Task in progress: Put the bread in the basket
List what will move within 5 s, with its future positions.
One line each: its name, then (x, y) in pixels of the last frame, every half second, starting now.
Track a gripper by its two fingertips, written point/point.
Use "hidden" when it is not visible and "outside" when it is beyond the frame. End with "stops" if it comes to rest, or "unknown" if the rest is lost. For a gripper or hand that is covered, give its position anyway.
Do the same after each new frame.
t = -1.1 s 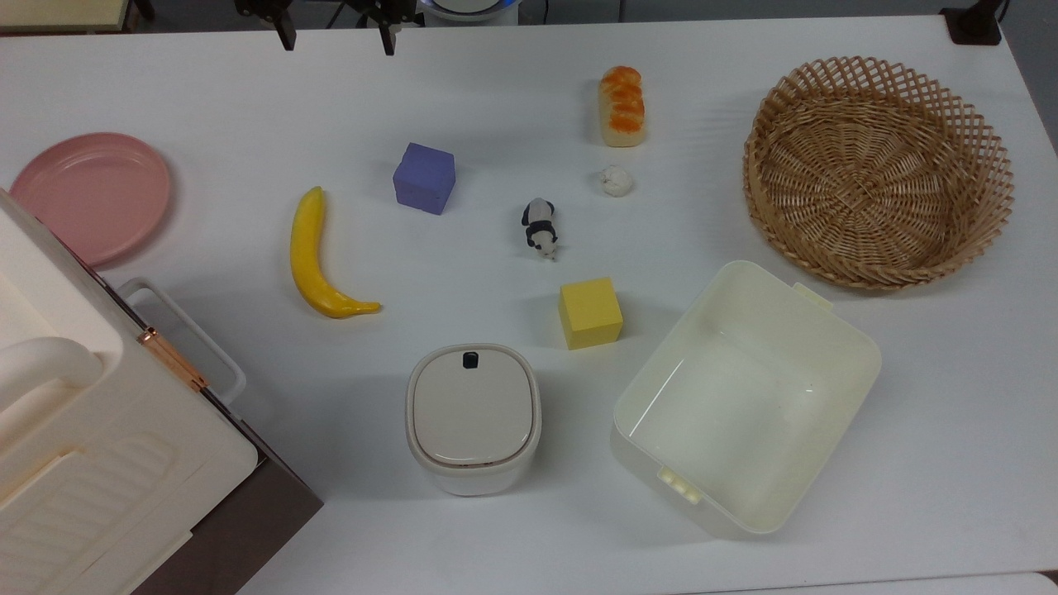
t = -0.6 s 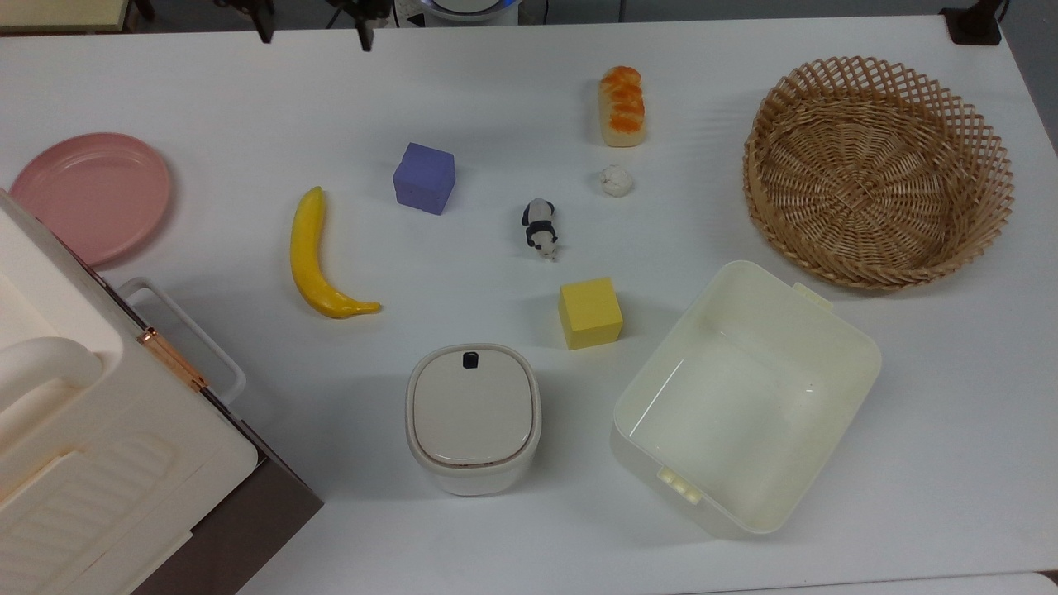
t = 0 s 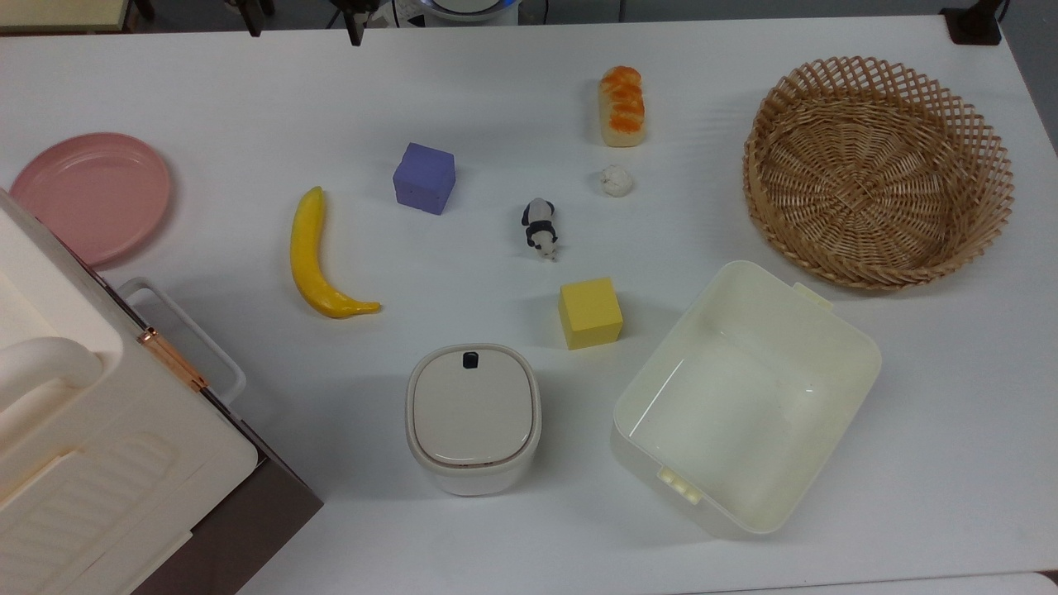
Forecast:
bread loaf: (622, 107) (622, 107) (622, 107) (622, 107) (622, 107) (622, 107) (622, 107) (623, 108) (625, 107) (636, 67) (714, 47)
gripper: (261, 32)/(353, 41) (266, 34)/(358, 42) (299, 58)/(390, 63) (447, 88)/(532, 82) (572, 92)/(647, 78) (583, 85)/(653, 73) (588, 104)/(652, 92) (594, 129)/(651, 118) (609, 129)/(640, 122) (613, 84)/(649, 78) (689, 65)/(736, 59)

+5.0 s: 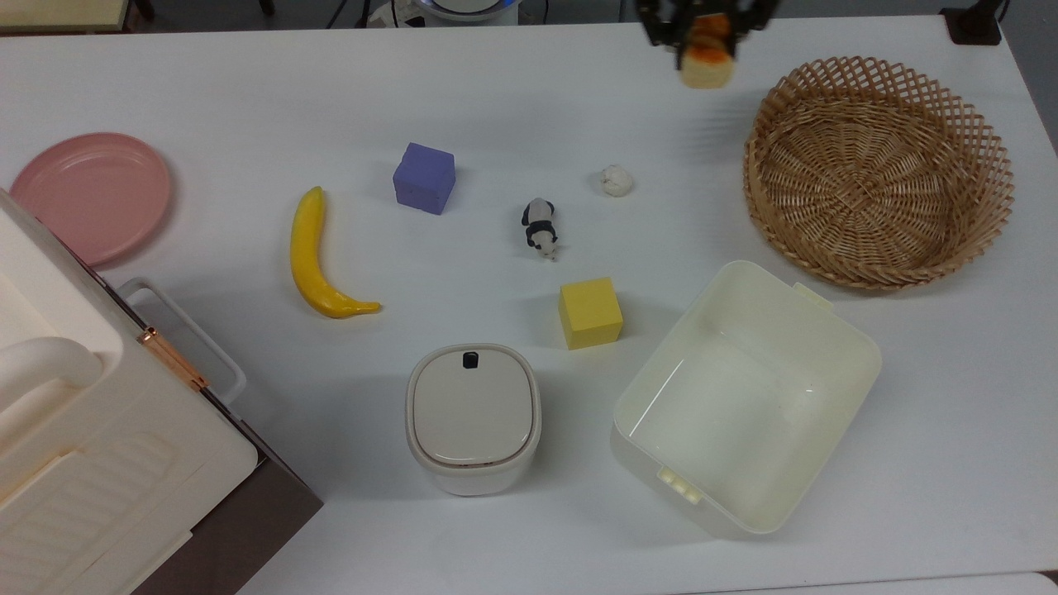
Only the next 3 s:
bread loaf: (709, 45) (815, 105) (837, 163) (830, 184) stops
gripper: (682, 65)/(729, 58) (786, 125)/(833, 122) (814, 153)/(864, 152) (809, 159)/(884, 159) (745, 108)/(827, 109) (577, 63)/(666, 59) (416, 75)/(506, 72)

